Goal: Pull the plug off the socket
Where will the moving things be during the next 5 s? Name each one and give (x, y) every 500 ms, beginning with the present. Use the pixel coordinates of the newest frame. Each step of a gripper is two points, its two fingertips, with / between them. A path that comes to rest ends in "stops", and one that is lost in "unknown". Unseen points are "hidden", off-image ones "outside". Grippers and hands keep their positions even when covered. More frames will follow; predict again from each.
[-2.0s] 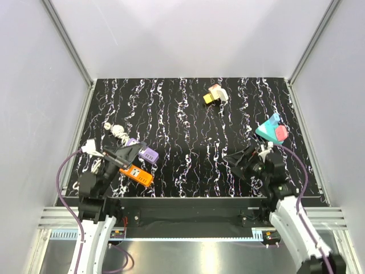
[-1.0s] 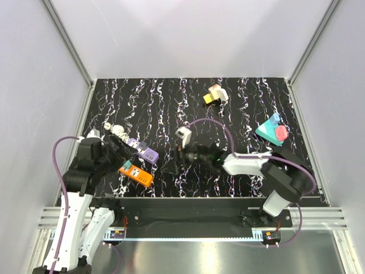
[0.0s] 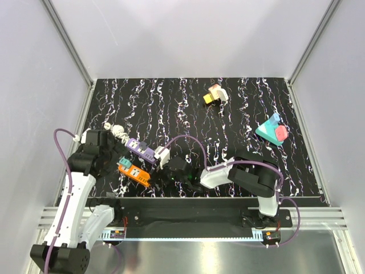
teal cube plug: (126, 164) (126, 164) (126, 164) (126, 164) (126, 164) (126, 164) (126, 163) (125, 158) hidden (123, 144) (157, 142)
robot's left gripper: (112, 166)/(126, 151) (115, 170)/(128, 156) (118, 169)/(130, 157) (119, 168)/(129, 157) (120, 167)/(130, 158) (122, 166)/(129, 159) (123, 164)/(127, 159) (123, 158)/(127, 154) (116, 148)/(120, 144) (119, 147)/(123, 144) (156, 146)/(161, 144)
robot's right gripper: (148, 181)/(158, 168) (146, 184)/(153, 173) (143, 186)/(150, 174) (141, 185)/(147, 174) (140, 183)/(147, 172) (138, 181)/(144, 172) (136, 180)/(143, 171) (135, 179)/(141, 170) (134, 179)/(141, 170) (143, 186)/(153, 172) (174, 156)/(192, 149)

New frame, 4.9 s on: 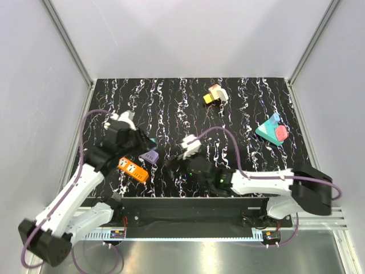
teal cube plug: (152, 142) (190, 140) (192, 136) stops
robot's left gripper: (151, 146)/(155, 144) (187, 142)/(191, 140) (191, 136)/(194, 133) (189, 138)/(198, 128) (179, 133)/(190, 124) (142, 142)/(154, 133) (132, 151)/(146, 142) (131, 151)/(144, 142) (130, 150)/(142, 141) (132, 153)/(142, 143) (137, 155)/(145, 146)
robot's right gripper: (166, 161)/(183, 152) (206, 148)/(224, 150) (209, 148)/(227, 151) (207, 149)/(225, 151) (197, 147)/(216, 149) (174, 162)/(190, 154) (150, 168)/(162, 156) (148, 166)/(158, 155) (147, 163)/(156, 153) (147, 161)/(153, 154) (147, 161)/(153, 154)

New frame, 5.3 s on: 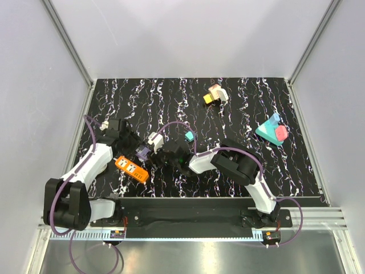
dark grey plug: (140, 146) (140, 146) (140, 146) (139, 145) (138, 144) (136, 141) (134, 137) (126, 144) (139, 148) (160, 148) (178, 144)
robot's left gripper: (137, 152)/(144, 144) (137, 149)/(145, 141) (136, 148)/(143, 141) (137, 147)/(142, 142) (136, 146)/(140, 141) (138, 142)/(142, 138) (132, 137)/(136, 133) (126, 145)/(130, 141) (133, 149)/(137, 145) (160, 151)/(165, 148) (178, 139)/(182, 136)
robot's right gripper: (147, 161)/(153, 154) (147, 161)/(153, 154) (147, 161)/(152, 153) (147, 161)/(152, 153) (145, 160)/(151, 152) (145, 159)/(150, 152) (145, 159)/(150, 152) (145, 160)/(151, 152) (148, 167)/(157, 154) (187, 147)/(205, 143) (206, 146)/(223, 148)

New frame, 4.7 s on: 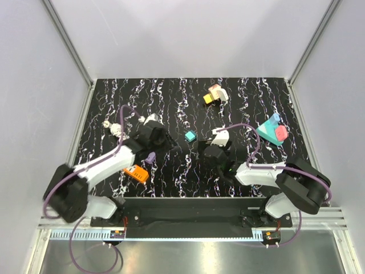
dark grey plug: (174, 146) (181, 142) stops
robot's left gripper: (172, 147)/(176, 144) (180, 139)/(183, 136) (180, 143)/(184, 140) (173, 147)/(183, 139) (164, 149)/(176, 141) (179, 163)/(192, 160) (176, 148)/(191, 150) (179, 127)/(193, 129) (185, 109)/(197, 110) (184, 105)/(196, 108) (178, 105)/(190, 107)
robot's right gripper: (200, 146)/(217, 147) (208, 145)/(226, 147) (207, 144)/(224, 146) (205, 145)/(222, 147) (195, 142)/(212, 144) (203, 148)/(221, 149) (217, 144)/(235, 148) (232, 114)/(248, 122) (229, 99)/(243, 108) (226, 90)/(237, 101) (224, 87)/(235, 97)

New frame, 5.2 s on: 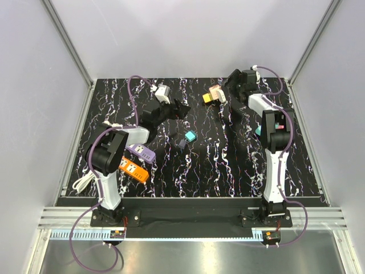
pink and white cube socket: (217, 94) (217, 94) (217, 94) (217, 93) (216, 96) (214, 104) (211, 111) (208, 113) stops
yellow cube plug: (207, 98) (207, 98) (207, 98) (207, 98) (206, 100) (204, 107) (201, 113) (198, 115) (198, 115) hidden hidden
robot's left gripper: (178, 105)/(190, 107) (177, 106)/(189, 107) (176, 104)/(187, 105) (176, 103)/(187, 104) (175, 104)/(186, 104) (175, 103)/(185, 104) (175, 103)/(185, 104) (176, 104)/(186, 106) (177, 106)/(187, 107) (190, 114)/(200, 117) (202, 109)/(216, 111)
robot's right gripper: (222, 84)/(232, 94) (218, 86)/(227, 96) (216, 85)/(224, 96) (217, 87)/(222, 95) (217, 88)/(222, 96) (216, 98)/(221, 107) (211, 105)/(215, 115) (212, 105)/(217, 118) (212, 105)/(220, 118) (223, 95)/(235, 105) (221, 106)/(232, 113)

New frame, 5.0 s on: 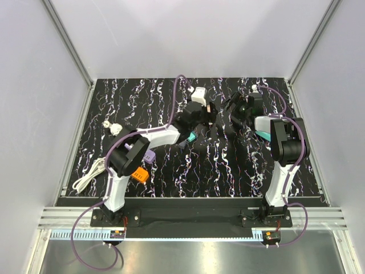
robot's left gripper: (202, 109)/(216, 111) (202, 116)/(215, 117) (205, 116)/(211, 117) (204, 116)/(207, 116) (203, 116)/(205, 116) (202, 116)/(204, 117) stops
robot's right gripper: (221, 106)/(232, 113) (220, 107)/(231, 114) (217, 108)/(228, 113) (215, 106)/(224, 110) (213, 107)/(221, 109) (211, 110)/(218, 112) (209, 109)/(214, 111) stops

